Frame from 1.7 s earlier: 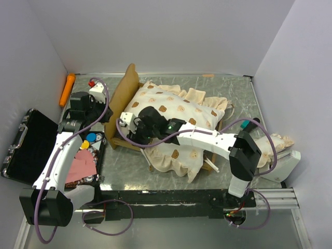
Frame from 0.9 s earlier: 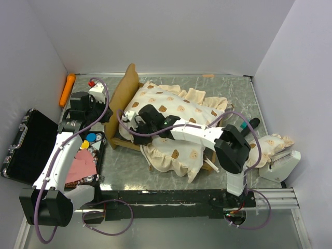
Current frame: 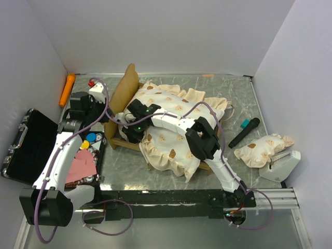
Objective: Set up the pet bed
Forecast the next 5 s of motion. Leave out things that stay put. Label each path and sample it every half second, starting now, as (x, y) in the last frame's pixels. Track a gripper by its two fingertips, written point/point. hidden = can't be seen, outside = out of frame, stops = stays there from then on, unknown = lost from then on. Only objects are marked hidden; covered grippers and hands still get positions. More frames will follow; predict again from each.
wooden pet bed frame: (164, 123) (164, 125) (164, 126) (164, 126) (164, 126) (164, 126) (164, 126) (165, 124) (161, 114) (160, 107) (162, 104)
large cream bear-print ruffled cushion: (174, 126) (175, 129) (176, 131) (175, 131) (175, 131) (175, 131) (175, 131) (175, 129) (169, 117) (167, 109) (167, 105)
robot's left gripper: (112, 112)/(113, 112) (113, 112)/(114, 112) (113, 112)/(114, 113) (113, 112)/(114, 113) (113, 112)/(114, 113) (113, 112)/(114, 113) (114, 112)/(115, 113) (114, 112)/(115, 113) (110, 112)/(111, 112) (101, 106)/(117, 108) (119, 100)/(131, 111)
robot's right gripper: (132, 146)/(132, 146) (137, 150)/(139, 143) (135, 146)/(137, 138) (128, 141)/(128, 140) (134, 152)/(134, 152) (135, 150)/(135, 150) (133, 139)/(134, 137) (157, 159)/(163, 148) (164, 147)/(171, 139) (164, 135)/(171, 126) (166, 127)/(176, 117)

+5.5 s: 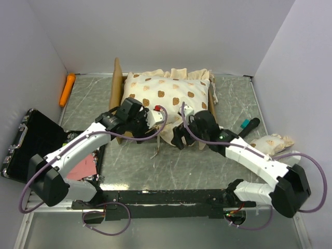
large cream bear-print ruffled cushion: (167, 105) (167, 102) (167, 99) (167, 96) (168, 94) (169, 93) (169, 93) (169, 93) (166, 95) (164, 96) (162, 97)
robot's left gripper: (146, 126)/(150, 138) (139, 127)/(142, 137) (143, 136)/(143, 136) (149, 131)/(150, 132) (153, 131)/(153, 132) (155, 132)/(155, 132) (155, 131)/(155, 132) (154, 130)/(154, 131) (151, 130)/(151, 131) (146, 135)/(147, 136) (142, 132)/(146, 139)
robot's right gripper: (171, 142)/(181, 133) (166, 148)/(174, 140) (160, 158)/(167, 151) (155, 147)/(160, 145) (154, 137)/(158, 135) (154, 132)/(159, 132) (157, 131)/(157, 131) (154, 142)/(154, 142) (149, 165)/(149, 165) (151, 166)/(151, 166) (153, 161)/(153, 161)

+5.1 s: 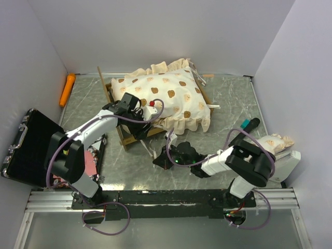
robot's left gripper: (142, 131)/(146, 139) (157, 118)/(160, 127) (157, 127)/(158, 128) (156, 129)/(156, 129) (157, 127)/(157, 127) (148, 130)/(148, 130) (139, 151)/(139, 151) (140, 153)/(140, 159) (149, 135)/(151, 147) (152, 138)/(154, 149) (152, 149)/(152, 149)
robot's right gripper: (153, 162)/(153, 162) (154, 162)/(154, 162) (154, 162)/(154, 162) (155, 162)/(155, 162) (155, 163)/(155, 163) (156, 161)/(156, 161) (153, 147)/(153, 147) (154, 147)/(154, 147) (154, 150)/(154, 150) (156, 150)/(156, 150) (157, 148)/(157, 148)

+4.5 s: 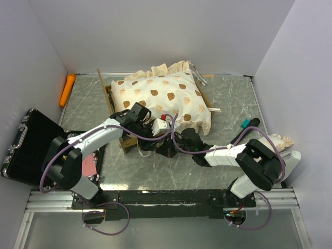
robot's left gripper: (153, 140)/(154, 150) (152, 149)/(152, 149) (150, 149)/(150, 149) (150, 151)/(151, 162) (150, 134)/(153, 147) (154, 144)/(154, 144) (150, 140)/(150, 140) (147, 141)/(147, 141) (147, 142)/(147, 142) (145, 142)/(146, 144) (142, 139)/(145, 149)
robot's right gripper: (156, 150)/(156, 150) (157, 148)/(157, 148) (161, 145)/(161, 145) (159, 140)/(159, 140) (155, 146)/(155, 146) (153, 146)/(153, 146) (158, 151)/(164, 144) (153, 148)/(161, 141) (155, 144)/(155, 144) (153, 159)/(153, 159) (155, 190)/(155, 190)

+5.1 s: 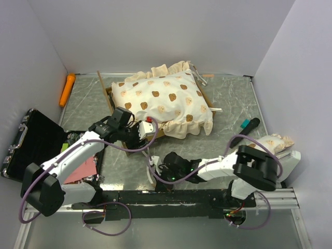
robot's left gripper: (143, 139)/(145, 149) (142, 140)/(145, 149) (140, 135)/(144, 145) (136, 130)/(142, 138) (139, 134)/(145, 142) (141, 138)/(142, 139) (139, 140)/(139, 140) (138, 138)/(138, 138) (143, 143)/(143, 143) (144, 142)/(144, 142) (143, 142)/(146, 152)
robot's right gripper: (155, 191)/(155, 191) (151, 189)/(156, 179) (163, 172)/(170, 164) (161, 164)/(161, 164) (160, 157)/(160, 157) (155, 151)/(155, 151) (147, 144)/(147, 144) (140, 138)/(140, 138) (140, 136)/(140, 136) (137, 144)/(137, 144) (137, 148)/(137, 148)

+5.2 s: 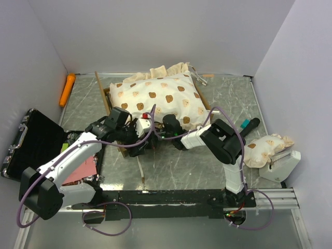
robot's left gripper: (139, 139)/(145, 153) (133, 134)/(136, 142) (132, 131)/(134, 137) (133, 135)/(134, 142) (134, 139)/(135, 147) (136, 141)/(136, 141) (132, 139)/(132, 139) (132, 139)/(132, 139) (130, 141)/(130, 141) (128, 144)/(128, 144) (130, 144)/(130, 144)
robot's right gripper: (136, 148)/(136, 148) (134, 148)/(134, 148) (134, 146)/(134, 146) (134, 143)/(134, 143) (134, 143)/(134, 143) (135, 141)/(135, 141) (143, 150)/(147, 145) (138, 170)/(145, 161) (142, 162)/(142, 162) (156, 152)/(156, 152) (145, 152)/(149, 146)

